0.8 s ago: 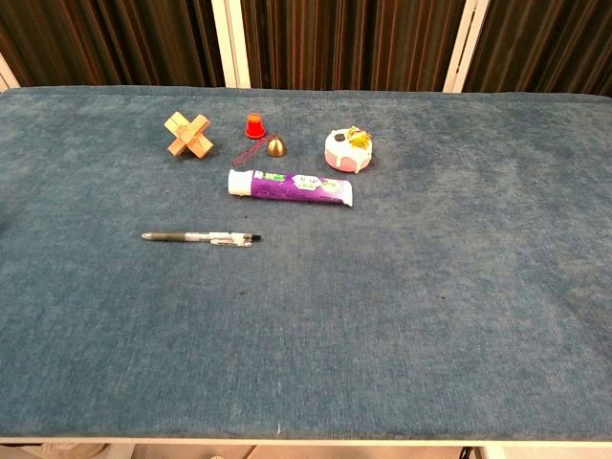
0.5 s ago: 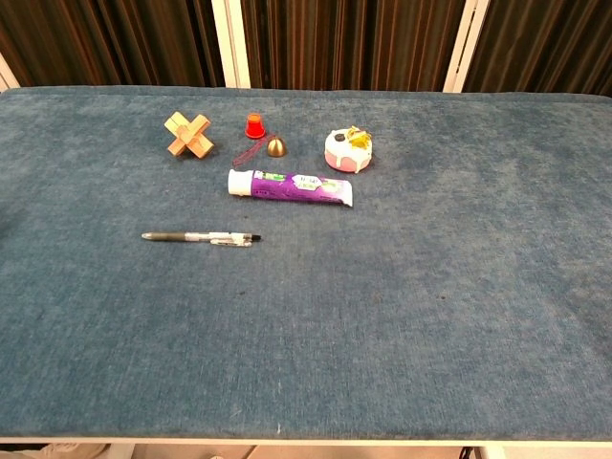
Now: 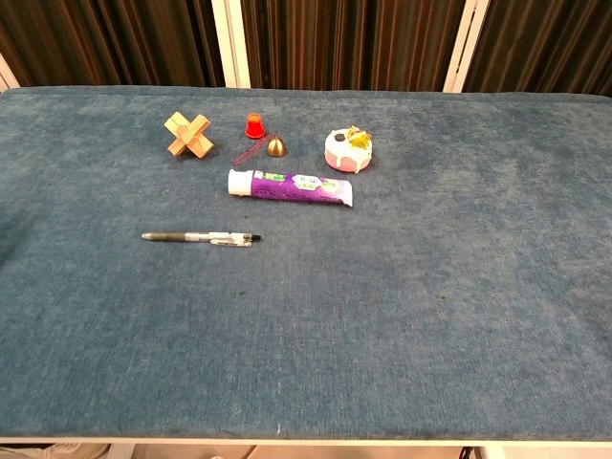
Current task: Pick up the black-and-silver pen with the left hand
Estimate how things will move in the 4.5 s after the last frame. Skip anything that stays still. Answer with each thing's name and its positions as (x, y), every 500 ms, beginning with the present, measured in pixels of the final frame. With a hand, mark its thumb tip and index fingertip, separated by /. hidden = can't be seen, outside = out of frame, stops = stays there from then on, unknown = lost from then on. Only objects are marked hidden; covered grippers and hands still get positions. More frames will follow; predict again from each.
black-and-silver pen: (202, 237) (202, 237) (202, 237) (202, 237) (203, 239) (204, 242) (203, 243) (195, 225) (151, 149) (65, 21)
left robot hand: outside (78, 235)/(121, 168) (134, 245)/(164, 202) (160, 252)/(179, 227) (183, 252)/(197, 231) (202, 252)/(211, 238) (211, 252)/(215, 242) (204, 232)/(207, 222) (192, 207)/(197, 196) outside

